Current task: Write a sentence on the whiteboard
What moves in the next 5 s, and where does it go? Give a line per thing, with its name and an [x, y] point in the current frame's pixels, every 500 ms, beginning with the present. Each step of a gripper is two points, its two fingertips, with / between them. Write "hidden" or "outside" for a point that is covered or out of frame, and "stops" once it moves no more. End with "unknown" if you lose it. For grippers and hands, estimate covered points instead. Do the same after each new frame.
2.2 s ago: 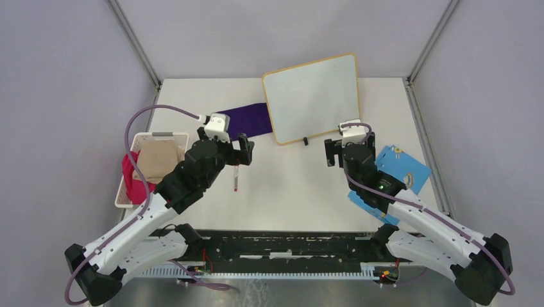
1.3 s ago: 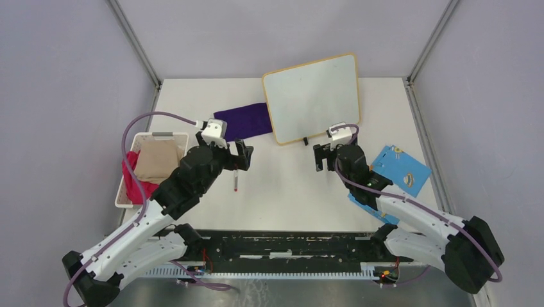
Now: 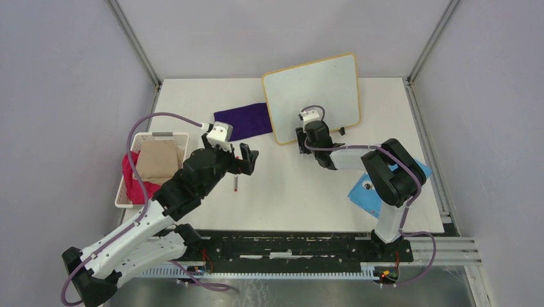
yellow-framed whiteboard: [312, 99] [312, 99] [310, 110] [308, 123] [305, 131] [303, 133] [303, 133] [303, 133] [300, 135] [298, 137] [297, 139]
robot's right gripper: [301, 142]/[311, 139] [305, 142]/[306, 141] [304, 152]/[304, 152] [299, 168]/[299, 168] [290, 176]/[291, 176] [282, 181]/[299, 176] [328, 182]/[342, 179] [328, 176]/[341, 174] [327, 172]/[333, 171] [325, 176]/[328, 175] [322, 179]/[325, 178]

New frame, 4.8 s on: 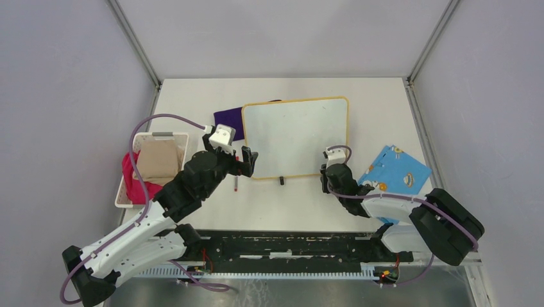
robot's left gripper: [232, 144]/[256, 152] [232, 145]/[256, 152] [232, 145]/[256, 152] [213, 151]/[239, 149] [211, 151]/[237, 147] [229, 156]/[253, 154] [228, 148]/[246, 142] [240, 146]/[257, 141] [243, 147]/[259, 142] [247, 147]/[263, 144] [251, 150]/[266, 147]
robot's right gripper: [321, 178]/[324, 178] [326, 181]/[329, 180] [323, 182]/[335, 180] [319, 180]/[339, 173] [324, 169]/[344, 163] [327, 188]/[343, 183] [324, 187]/[339, 182] [324, 188]/[337, 183] [323, 186]/[334, 182] [322, 185]/[331, 182] [324, 184]/[329, 182]

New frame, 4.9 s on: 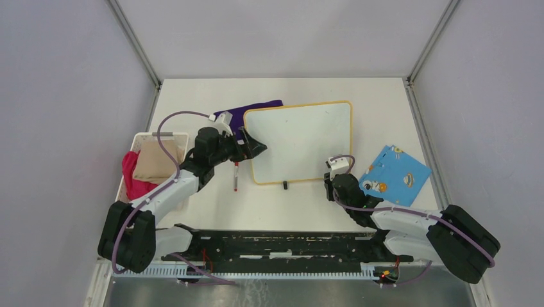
robot's left gripper: [251, 150]/[266, 147] [255, 151]/[269, 149] [259, 155]/[273, 153] [262, 156]/[276, 154] [256, 155]/[272, 153] [235, 153]/[255, 150] [217, 152]/[239, 149] [213, 151]/[236, 148] [212, 152]/[235, 149] [214, 166]/[237, 162] [219, 182]/[241, 179]

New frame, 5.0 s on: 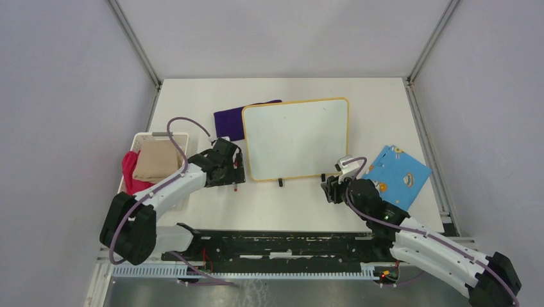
white marker pen: [236, 176] [236, 176] [232, 178] [227, 180] [224, 182] [224, 182] [224, 182] [224, 182] [226, 182] [223, 181] [227, 162]
robot's left gripper: [219, 183]/[241, 180] [224, 181]/[243, 179] [225, 180]/[236, 178] [225, 185]/[227, 185] [220, 186]/[228, 184] [219, 178]/[228, 175] [218, 177]/[226, 175] [221, 175]/[227, 174] [222, 175]/[225, 174] [221, 175]/[222, 175] [213, 147]/[215, 147]
robot's right gripper: [321, 185]/[331, 180] [325, 182]/[335, 177] [326, 180]/[337, 176] [327, 181]/[337, 177] [327, 181]/[337, 177] [327, 180]/[337, 176] [327, 181]/[337, 177] [327, 181]/[338, 177] [328, 181]/[338, 177] [328, 181]/[339, 177] [326, 174]/[337, 170]

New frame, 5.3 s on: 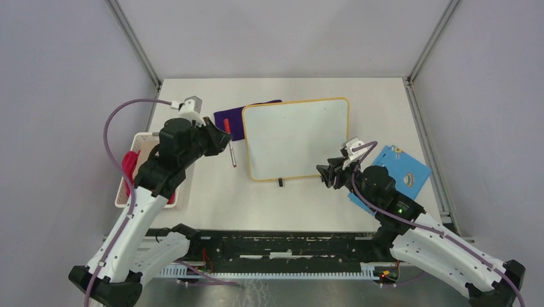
white marker pen: [231, 147] [267, 148] [276, 150] [281, 152] [279, 154] [279, 158] [282, 167] [283, 170] [283, 172] stops
red marker cap: [227, 126] [267, 126] [277, 127] [282, 129] [280, 131] [279, 136] [279, 147] [279, 152] [278, 152] stops
robot's left gripper: [229, 136]/[231, 136] [268, 135]/[269, 136] [280, 137]/[281, 138] [283, 140]/[283, 141] [281, 141]/[281, 142] [278, 143]/[281, 149] [280, 143]/[284, 158] [288, 151]/[289, 158] [286, 155]/[286, 155] stops
robot's right gripper: [317, 166]/[327, 160] [304, 163]/[313, 152] [303, 164]/[310, 150] [287, 165]/[291, 151] [277, 164]/[278, 153] [275, 160]/[275, 160] [281, 172]/[281, 172] [281, 174]/[281, 174] [281, 174]/[281, 173] [278, 170]/[278, 159] [273, 169]/[273, 169]

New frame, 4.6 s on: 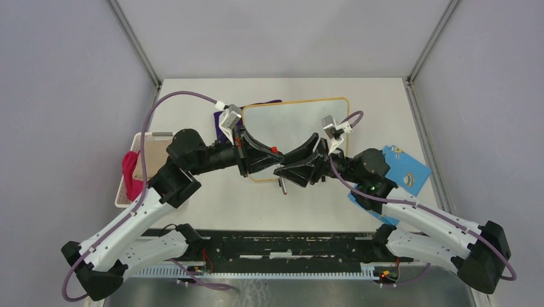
white marker pen: [280, 174] [283, 176] [291, 184] [309, 179] [325, 174] [325, 174] [325, 175] [326, 175] [326, 175] [326, 175] [317, 173]
red marker cap: [275, 153] [276, 156] [265, 145] hidden hidden hidden hidden [235, 173] stops
robot's left gripper: [284, 157]/[284, 157] [283, 157]/[283, 157] [274, 146]/[274, 146] [228, 157]/[228, 157] [222, 177]/[222, 177] [230, 177]/[230, 177] [230, 176]/[232, 175] [230, 175]/[234, 174] [230, 175]/[234, 173] [223, 172]/[234, 169] [222, 141]/[238, 139]
robot's right gripper: [275, 170]/[275, 160] [276, 171]/[276, 171] [286, 180]/[286, 180] [311, 168]/[311, 168] [322, 169]/[322, 169] [323, 170]/[323, 170] [322, 170]/[322, 170] [322, 170]/[322, 170] [322, 170]/[322, 170] [322, 171]/[322, 171] [312, 168]/[312, 168]

